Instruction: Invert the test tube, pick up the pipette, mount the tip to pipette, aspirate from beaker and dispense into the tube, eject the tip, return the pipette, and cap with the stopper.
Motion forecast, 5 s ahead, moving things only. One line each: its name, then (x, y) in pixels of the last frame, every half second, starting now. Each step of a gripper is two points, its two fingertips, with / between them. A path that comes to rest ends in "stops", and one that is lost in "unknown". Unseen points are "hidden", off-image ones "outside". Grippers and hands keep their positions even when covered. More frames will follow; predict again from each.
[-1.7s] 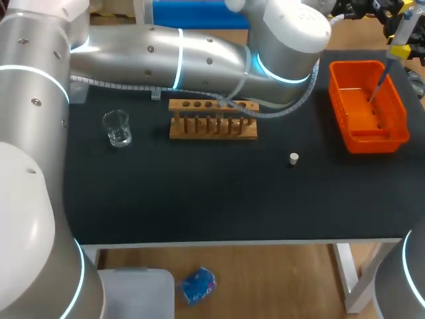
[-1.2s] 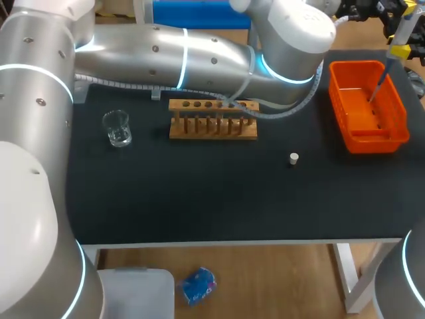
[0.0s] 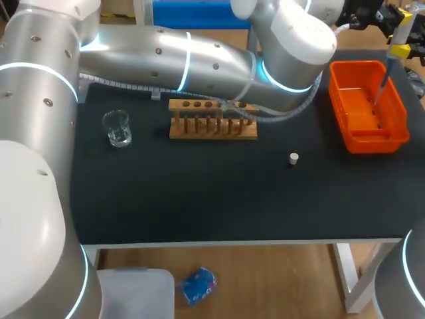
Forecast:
clear pipette tip: (379, 95) (379, 94) (379, 94) (379, 95) (375, 101) (361, 113) (357, 124) stops
robot's left gripper: (411, 15)/(411, 15) (412, 1)/(412, 1) (409, 0)/(409, 0) (409, 5)/(409, 5) (408, 8)/(408, 8) (406, 12)/(406, 12) (406, 12)/(406, 12) outside (374, 3)/(388, 25) (333, 39)/(352, 64) (317, 44)/(336, 69)

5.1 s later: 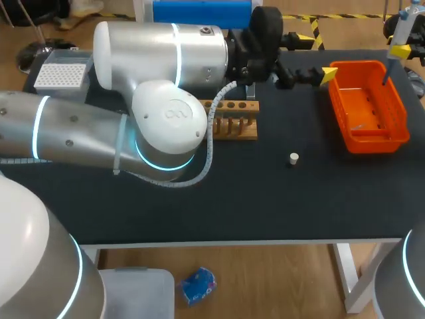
grey and blue pipette: (401, 37) (391, 40) (367, 53) (347, 64) (327, 75) (288, 92) (286, 90) (268, 102) (250, 99) (238, 102) (236, 102)
robot's left gripper: (316, 43)/(336, 69) (283, 52)/(301, 78) (245, 66)/(261, 92) (233, 66)/(247, 92) (230, 68)/(244, 96) (227, 70)/(241, 99) (223, 72)/(237, 101) (228, 77)/(241, 105) (231, 83)/(244, 110) (236, 86)/(247, 107) (237, 89)/(245, 105)
robot's right gripper: (389, 48)/(387, 41) (378, 52)/(376, 45) (345, 74)/(342, 66) (333, 79)/(331, 71) (316, 92)/(313, 84) (278, 108)/(275, 100) (275, 107)/(272, 99) (255, 119)/(253, 110) (238, 116)/(235, 107) (226, 118)/(224, 110) (224, 119)/(221, 111)

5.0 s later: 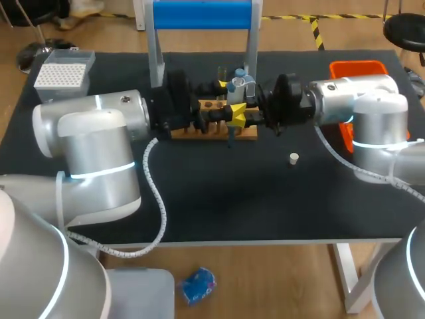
grey and blue pipette: (236, 102) (236, 103) (236, 102) (231, 95) (208, 70) (193, 49) (191, 41) (185, 35) (178, 26) (174, 19) (173, 17)
robot's left gripper: (237, 89)/(245, 105) (237, 90)/(243, 103) (240, 95)/(243, 102) (235, 87)/(238, 94) (208, 59)/(213, 64) (189, 34)/(196, 38) (192, 31)/(201, 35) (182, 24)/(190, 26) (173, 17)/(182, 18) (170, 14)/(178, 15) (164, 11)/(173, 11)
robot's right gripper: (224, 119)/(221, 111) (224, 119)/(221, 111) (225, 119)/(222, 112) (231, 125)/(224, 104) (261, 114)/(254, 89) (277, 85)/(277, 65) (275, 83)/(275, 63) (262, 68)/(268, 52) (241, 52)/(250, 39) (223, 45)/(236, 34) (218, 41)/(231, 31)

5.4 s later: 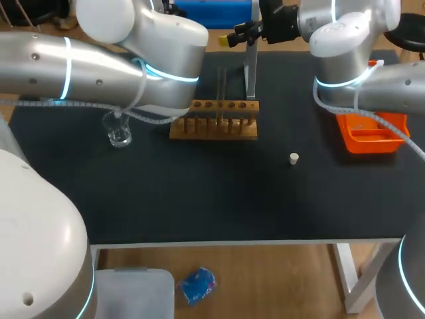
robot's left gripper: (163, 9)/(172, 9) (161, 8)/(170, 9) (161, 9)/(169, 10) (161, 9)/(169, 11) (161, 11)/(170, 13) (162, 15)/(170, 16) (164, 20)/(173, 21) (165, 21)/(174, 22) (162, 22)/(183, 24) (170, 31)/(195, 34) (181, 47)/(207, 58)

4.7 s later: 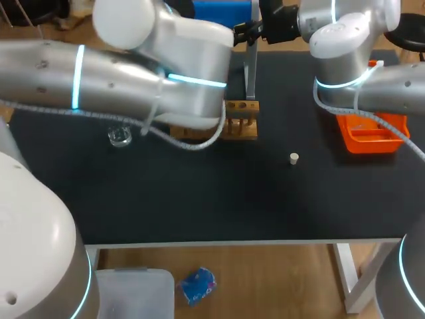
robot's left gripper: (176, 39)/(203, 45) (184, 49)/(210, 64) (182, 52)/(205, 70) (185, 50)/(206, 70) (183, 49)/(199, 72) (189, 46)/(201, 67) (188, 46)/(200, 67) (192, 50)/(202, 70) (198, 52)/(208, 72) (202, 56)/(210, 75) (203, 57)/(212, 76)
robot's right gripper: (218, 41)/(232, 31) (218, 41)/(232, 31) (218, 41)/(231, 31) (218, 41)/(232, 31) (239, 50)/(251, 40) (258, 66)/(269, 53) (260, 66)/(272, 53) (271, 92)/(285, 74) (287, 116)/(299, 99) (291, 136)/(304, 120) (293, 148)/(308, 132)

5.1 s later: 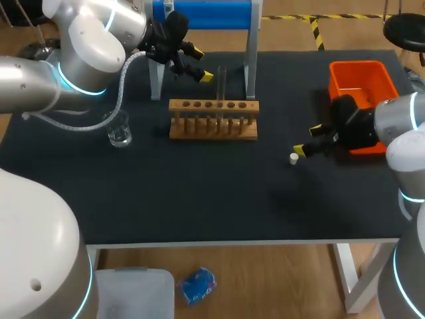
robot's right gripper: (293, 149)/(308, 134) (291, 159)/(307, 141) (288, 160)/(303, 142) (287, 167)/(303, 149) (287, 165)/(299, 151) (286, 160)/(294, 151) (285, 160)/(292, 152) (285, 159)/(291, 153) (286, 158)/(290, 154) (286, 154)/(289, 150) (285, 135)/(288, 131)

